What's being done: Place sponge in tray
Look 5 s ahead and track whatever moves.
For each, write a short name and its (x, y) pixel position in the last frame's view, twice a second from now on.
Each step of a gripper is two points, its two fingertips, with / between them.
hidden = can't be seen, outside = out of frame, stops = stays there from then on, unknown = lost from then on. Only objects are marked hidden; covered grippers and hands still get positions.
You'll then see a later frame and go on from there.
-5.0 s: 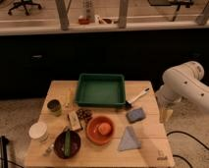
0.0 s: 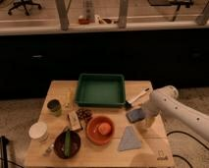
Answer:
blue-grey rectangular sponge: (136, 115) (136, 115) (136, 115) (135, 114) (134, 112) (132, 110) (131, 107) (129, 105) (128, 103) (126, 101) (125, 99)
robot's right gripper: (147, 127)/(140, 108) (147, 128)/(140, 108) (144, 127)/(136, 108) (142, 124)/(135, 111) (138, 118)/(137, 116) (142, 115)/(141, 114) (146, 112)/(145, 111) (141, 108)/(140, 107) (136, 105)/(135, 103) (132, 101)/(131, 99) (126, 97)/(126, 96)

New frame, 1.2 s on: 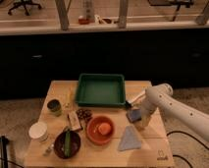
blue-grey rectangular sponge: (136, 115) (134, 113) (133, 111) (132, 109) (130, 107) (129, 104) (127, 102) (126, 100) (124, 98) (122, 98) (120, 97)
robot's right gripper: (144, 126)/(135, 108) (140, 121)/(136, 114) (139, 117)/(139, 116) (144, 113)/(143, 112) (145, 110)/(144, 109) (140, 107)/(140, 106) (135, 103)/(134, 102) (130, 99)/(129, 98) (124, 96)/(124, 95) (119, 94)/(118, 93) (114, 93)/(113, 92)

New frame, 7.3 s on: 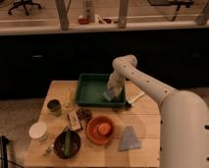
blue-grey rectangular sponge: (110, 94) (111, 94) (111, 95) (109, 93) (108, 90) (110, 94) (111, 96) stops
robot's right gripper: (111, 93)/(111, 92) (112, 93)/(111, 92) (112, 94)/(111, 93) (115, 96)/(106, 87) (117, 96)/(103, 83) (117, 94)/(104, 81) (119, 93)/(105, 79) (120, 93)/(107, 78) (125, 93)/(112, 78) (127, 94)/(115, 78) (127, 94)/(115, 79)

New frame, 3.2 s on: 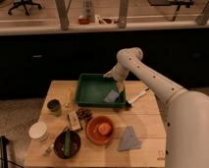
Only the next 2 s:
robot's right gripper: (119, 93)/(105, 79) (122, 93)/(109, 78) (126, 93)/(114, 78) (128, 94)/(116, 79) (127, 94)/(116, 79)

